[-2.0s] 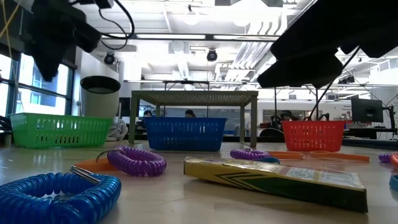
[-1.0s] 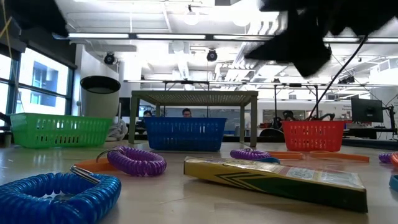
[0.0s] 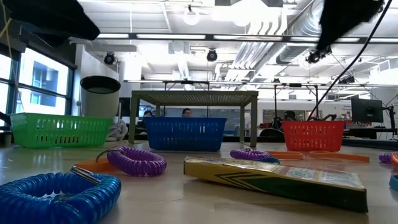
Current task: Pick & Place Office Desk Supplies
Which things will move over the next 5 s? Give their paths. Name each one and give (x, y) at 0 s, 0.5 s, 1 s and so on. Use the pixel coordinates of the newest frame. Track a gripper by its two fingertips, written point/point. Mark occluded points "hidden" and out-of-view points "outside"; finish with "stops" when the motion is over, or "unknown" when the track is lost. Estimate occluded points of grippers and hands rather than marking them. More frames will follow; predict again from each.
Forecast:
orange silicone wristband: (339, 156) (339, 156) (339, 156) (339, 156) (339, 156) (339, 156) (340, 156) (344, 117) (335, 85) (325, 89) (317, 119)
robot's left gripper: (96, 31)/(80, 12) (116, 32)/(88, 4) (121, 30)/(94, 3) (109, 27)/outside (130, 36)/(108, 13) (123, 35)/(97, 10) (137, 46)/(116, 23) (136, 50)/(115, 30) (133, 49)/(112, 28) (128, 53)/(104, 33) (130, 55)/(108, 36)
robot's right gripper: (318, 34)/(316, 52) (370, 103)/(380, 104) (333, 137)/(354, 135) (323, 146)/(344, 145) (323, 157)/(344, 157) (330, 157)/(337, 157) (337, 157)/(337, 157) (331, 114)/(331, 114) (332, 65)/(332, 65) (322, 96)/(322, 96) (313, 115)/(314, 114)

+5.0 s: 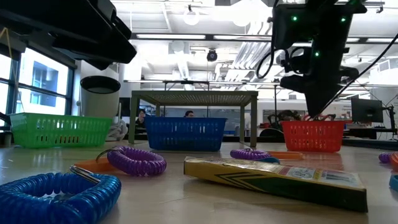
robot's left gripper: (130, 55)/(108, 36) (130, 55)/(108, 37) (155, 48)/(138, 44) outside outside outside outside outside outside outside (66, 46)/(66, 46)
robot's right gripper: (313, 115)/(314, 114) (298, 101)/(310, 97) (282, 39)/(291, 47) (291, 30)/(296, 41) (299, 24)/(302, 39) (303, 19)/(305, 36) (303, 19)/(305, 37) (302, 18)/(304, 36) (302, 11)/(304, 32) outside/(285, 24) outside/(277, 10)

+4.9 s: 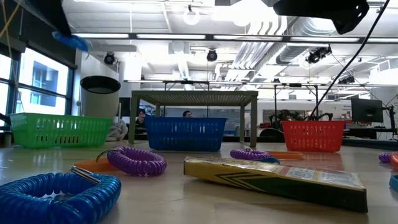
blue coil keychain: (71, 41) (55, 88) (50, 114) hidden hidden hidden hidden hidden hidden hidden hidden
robot's left gripper: (71, 37)/(71, 36) (51, 84)/(51, 85) (48, 108)/(49, 109) (56, 108)/(59, 110) (86, 75)/(87, 71) (108, 44)/(101, 35) (115, 51)/(102, 37) (73, 33)/(47, 11) (51, 14)/outside (50, 13)/outside (75, 21)/outside
robot's right gripper: outside/(277, 10) outside/(284, 5) outside/(278, 10) outside/(280, 12) outside/(279, 20) outside/(280, 20) outside/(296, 8) outside outside outside outside

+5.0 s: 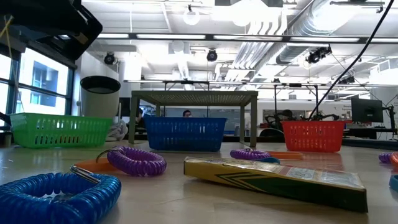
purple coil keychain: (394, 158) (394, 158) (394, 158) (394, 158) (391, 157) (389, 157) (384, 156) (374, 153) (354, 112) (332, 62) (309, 12)
robot's left gripper: (75, 21)/outside (74, 20)/outside (71, 19)/outside (73, 20)/outside (69, 19)/outside (74, 20)/outside (74, 20)/outside (84, 23)/(58, 2) (103, 7)/outside (95, 3)/outside (108, 13)/outside
robot's right gripper: outside outside outside outside outside outside outside (392, 161)/(392, 161) (337, 86)/(337, 86) (293, 0)/(293, 1) outside

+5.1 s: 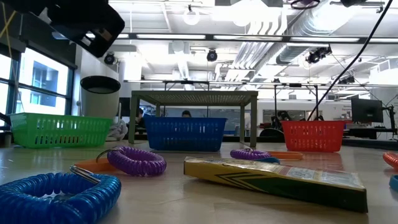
purple coil keychain: (305, 2) (276, 2) (247, 3) (223, 4) (217, 6) (214, 6) (200, 10) (156, 29) (112, 48) (80, 76) (57, 110)
robot's left gripper: (111, 16)/outside outside (198, 1)/outside outside outside outside outside (170, 24)/(170, 24) (108, 42)/(108, 41) (75, 78)/(75, 78) (58, 106)/(59, 106)
robot's right gripper: outside outside outside outside outside outside outside/(222, 13) outside/(238, 15) outside/(240, 19) outside/(238, 24) outside/(237, 31)

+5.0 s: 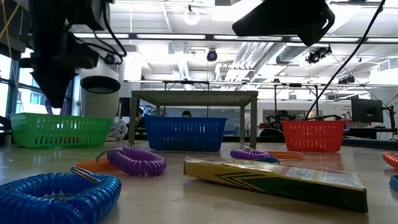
orange silicone wristband: (103, 166) (103, 166) (103, 166) (103, 166) (103, 166) (103, 166) (103, 166) (99, 162) (103, 99) (125, 16) (143, 22)
purple coil keychain: (136, 161) (136, 161) (136, 161) (136, 161) (136, 161) (136, 161) (136, 161) (135, 161) (126, 162) (114, 164) (114, 164)
robot's left gripper: (58, 106)/(59, 106) (47, 110)/(51, 111) (48, 99)/(54, 101) (99, 60)/(98, 52) (102, 115)/(98, 118) (116, 134)/(112, 139) (106, 174)/(103, 183) (91, 191)/(91, 192) (106, 89)/(106, 89) outside (167, 17)/(167, 17)
robot's right gripper: outside/(237, 31) outside/(237, 32) outside/(238, 33) outside/(239, 37) outside/(240, 37) outside/(242, 42) outside/(243, 43) outside/(243, 43) outside/(243, 44) outside/(232, 39) outside/(217, 39)

